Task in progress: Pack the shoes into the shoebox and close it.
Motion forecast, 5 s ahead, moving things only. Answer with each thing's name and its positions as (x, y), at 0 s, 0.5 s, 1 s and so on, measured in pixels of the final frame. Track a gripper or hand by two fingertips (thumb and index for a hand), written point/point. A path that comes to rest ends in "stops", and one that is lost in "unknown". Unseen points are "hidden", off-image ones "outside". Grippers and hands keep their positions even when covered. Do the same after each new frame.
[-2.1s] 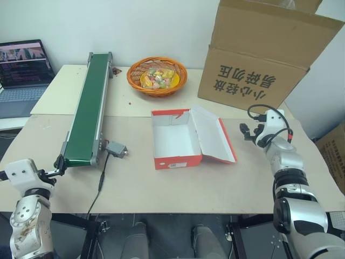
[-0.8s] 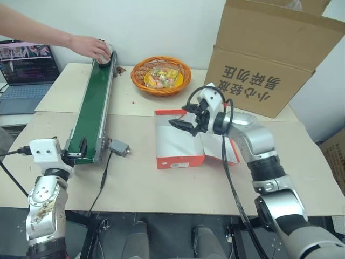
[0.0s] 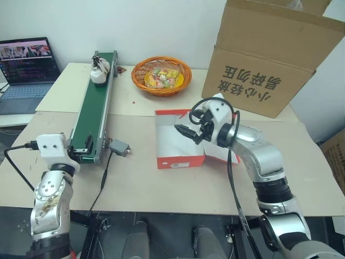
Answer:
white shoe: (100, 71) (96, 86) (93, 101) (90, 114) (87, 125) (108, 112) (154, 92) (148, 91) (150, 90) (149, 86) (149, 82)
left gripper: (51, 140)/(91, 135) (58, 136)/(96, 133) (63, 135)/(100, 133) (68, 134)/(96, 133) (72, 133)/(91, 133) (95, 118)/(110, 120) (139, 99)/(152, 105) (131, 98)/(147, 104) (136, 97)/(151, 103) (135, 92)/(154, 101) (135, 88)/(159, 101)
right gripper: (174, 126)/(191, 112) (172, 125)/(189, 112) (171, 126)/(188, 112) (172, 125)/(189, 112) (174, 124)/(191, 111) (171, 119)/(180, 106) (161, 112)/(153, 96) (148, 107)/(139, 92) (148, 99)/(141, 85) (147, 91)/(142, 79) (148, 84)/(144, 74)

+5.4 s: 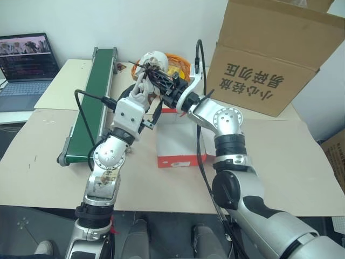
white shoe: (148, 79) (185, 80) (200, 95) (201, 117) (196, 131) (190, 135) (182, 139) stops
white shoe: hidden hidden hidden hidden hidden hidden hidden hidden hidden (9, 27) (48, 36)
red shoebox with hinged lid: (193, 138) (191, 137) (192, 137) (194, 136) (197, 132) (196, 135) (194, 138) stops
left gripper: (135, 84)/(163, 100) (137, 93)/(162, 109) (131, 117)/(149, 135) (134, 130)/(147, 154) (139, 128)/(150, 153) (140, 127)/(152, 151) (141, 124)/(154, 149) (137, 119)/(153, 141) (78, 111)/(113, 112) (66, 123)/(101, 123) (65, 126)/(100, 125)
right gripper: (148, 79)/(147, 70) (180, 81)/(178, 75) (191, 93)/(190, 88) (192, 113)/(192, 109) (188, 131)/(188, 126) (180, 129)/(187, 122) (172, 126)/(187, 115) (171, 102)/(188, 93) (151, 120)/(160, 101) (157, 123)/(172, 108) (159, 123)/(175, 108)
human hand: outside outside outside outside outside outside outside outside outside (3, 29)/(13, 37) (45, 33)/(57, 39)

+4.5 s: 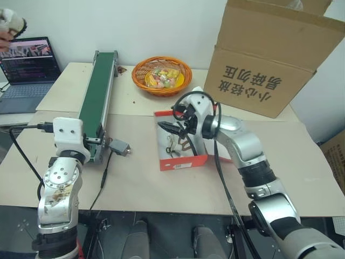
white shoe: (9, 27) (48, 36) (86, 46) (101, 57) (99, 67) (95, 80) (90, 97) (86, 115) (82, 135) (82, 140) (83, 139)
left gripper: (66, 123)/(101, 123) (65, 126)/(100, 125) (68, 130)/(105, 128) (70, 130)/(107, 128) (70, 130)/(107, 128) (70, 133)/(109, 131) (59, 115)/(95, 116) (58, 123)/(93, 125) (63, 136)/(96, 137) (66, 138)/(92, 139) (70, 138)/(87, 139)
right gripper: (157, 123)/(172, 108) (159, 123)/(175, 108) (159, 123)/(175, 109) (160, 125)/(177, 110) (160, 125)/(177, 110) (161, 124)/(178, 110) (161, 124)/(178, 110) (161, 124)/(178, 110) (164, 119)/(181, 106) (170, 106)/(189, 94) (170, 105)/(189, 94)
human hand: (3, 29)/(13, 37) (45, 33)/(57, 39) (84, 44)/(94, 47) (101, 50)/(111, 42) outside outside outside outside outside outside outside

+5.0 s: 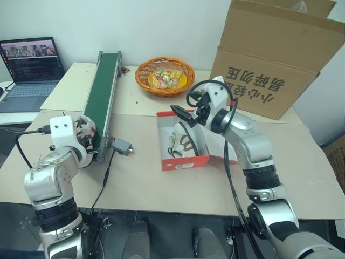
white shoe: (83, 139) (105, 122) (121, 114) (138, 106) (143, 100) (153, 107) (153, 104) (153, 98) (152, 93) (171, 95) (175, 104)
left gripper: (70, 138)/(87, 139) (92, 124)/(107, 125) (110, 115)/(125, 116) (128, 106)/(143, 107) (134, 99)/(147, 99) (144, 104)/(157, 105) (144, 103)/(158, 103) (142, 98)/(156, 98) (137, 92)/(164, 93) (155, 101)/(181, 107) (149, 113)/(169, 124)
right gripper: (170, 105)/(189, 94) (170, 104)/(189, 93) (161, 102)/(168, 91) (152, 100)/(147, 88) (151, 93)/(144, 79) (150, 101)/(145, 91) (149, 97)/(145, 88) (151, 90)/(148, 81) (151, 83)/(149, 76) (169, 86)/(170, 78) (172, 92)/(173, 85)

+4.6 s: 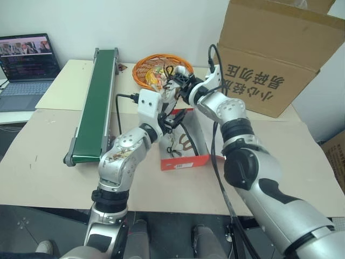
white shoe: (173, 93) (176, 106) (179, 120) (179, 126) (172, 121) (165, 125) (163, 139) (161, 140) (160, 140) (161, 139) (163, 138)
red shoebox with hinged lid: (194, 138) (192, 138) (190, 138) stops
left gripper: (161, 102)/(187, 109) (146, 116)/(165, 128) (132, 130)/(143, 147) (128, 136)/(137, 155) (130, 137)/(139, 156) (130, 137)/(140, 155) (128, 137)/(138, 154) (128, 134)/(138, 153) (128, 133)/(138, 152) (130, 131)/(140, 149) (132, 129)/(142, 147)
right gripper: (172, 84)/(174, 76) (172, 94)/(173, 87) (172, 105)/(173, 99) (172, 110)/(172, 104) (165, 103)/(166, 98) (159, 110)/(161, 104) (157, 127)/(160, 121) (152, 130)/(157, 124) (147, 133)/(155, 126) (155, 119)/(168, 113) (163, 105)/(182, 100)

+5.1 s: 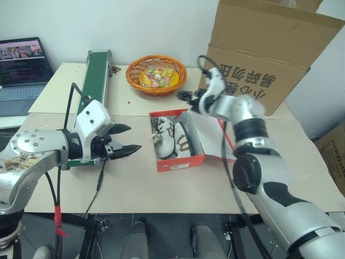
white shoe: (183, 140) (183, 140) (184, 140) (184, 139) (181, 134) (178, 128) hidden hidden hidden hidden hidden
white shoe: (164, 138) (165, 138) (167, 138) (167, 137) (163, 130) (160, 124) hidden hidden hidden hidden hidden
red shoebox with hinged lid: (190, 139) (191, 139) (191, 139) (193, 137) (193, 129) (185, 127) (174, 137) (173, 140) (174, 140) stops
left gripper: (132, 128)/(142, 146) (146, 132)/(156, 151) (161, 137)/(170, 156) (161, 134)/(170, 153) (162, 132)/(172, 152) (163, 132)/(173, 151) (156, 129)/(167, 148) (146, 123)/(157, 142) (145, 120)/(157, 139) (147, 119)/(159, 138) (138, 132)/(151, 146)
right gripper: (177, 95)/(195, 92) (196, 132)/(209, 131) (215, 169)/(222, 169) (208, 159)/(213, 158) (202, 141)/(206, 139) (206, 126)/(209, 124) (205, 126)/(208, 124) (179, 128)/(183, 126) (155, 124)/(160, 122) (154, 141)/(159, 137) (189, 121)/(195, 118)

